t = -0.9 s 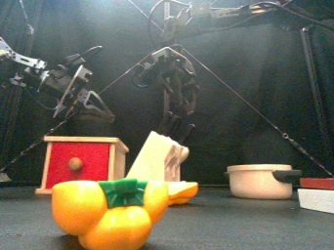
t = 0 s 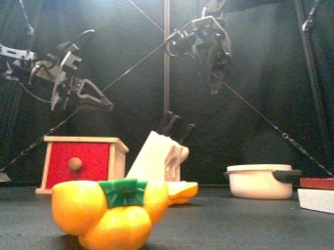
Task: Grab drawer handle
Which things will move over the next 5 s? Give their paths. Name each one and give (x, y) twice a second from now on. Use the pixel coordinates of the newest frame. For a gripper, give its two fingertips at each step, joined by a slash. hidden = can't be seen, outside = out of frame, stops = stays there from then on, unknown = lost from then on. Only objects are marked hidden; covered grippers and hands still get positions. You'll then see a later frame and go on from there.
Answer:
robot's left gripper: (105, 100)/(105, 99) (103, 97)/(104, 97) (100, 99)/(101, 96) (86, 106)/(87, 93) (67, 119)/(75, 100) (63, 107)/(74, 83) (83, 55)/(84, 23) (79, 61)/(79, 31) (69, 90)/(77, 67) (58, 118)/(71, 100) (52, 136)/(70, 118)
robot's right gripper: (202, 75)/(212, 88) (204, 73)/(213, 93) (195, 52)/(197, 77) (177, 43)/(179, 70) (156, 56)/(162, 77) (159, 84)/(161, 87) (152, 90)/(154, 92) (152, 92)/(153, 94) (143, 101)/(145, 103) (128, 114)/(130, 116) (122, 124)/(124, 125)

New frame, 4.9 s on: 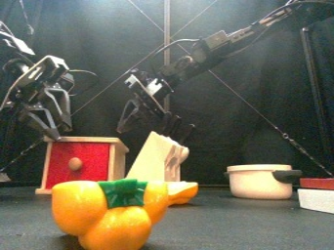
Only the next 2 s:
robot's left gripper: (54, 133)/(70, 116) (46, 146)/(68, 128) (51, 145)/(74, 132) (53, 155)/(81, 143) (56, 159)/(85, 148)
robot's right gripper: (122, 123)/(124, 125) (121, 128)/(123, 129) (121, 129)/(123, 130) (121, 134)/(122, 135) (123, 137)/(124, 138)

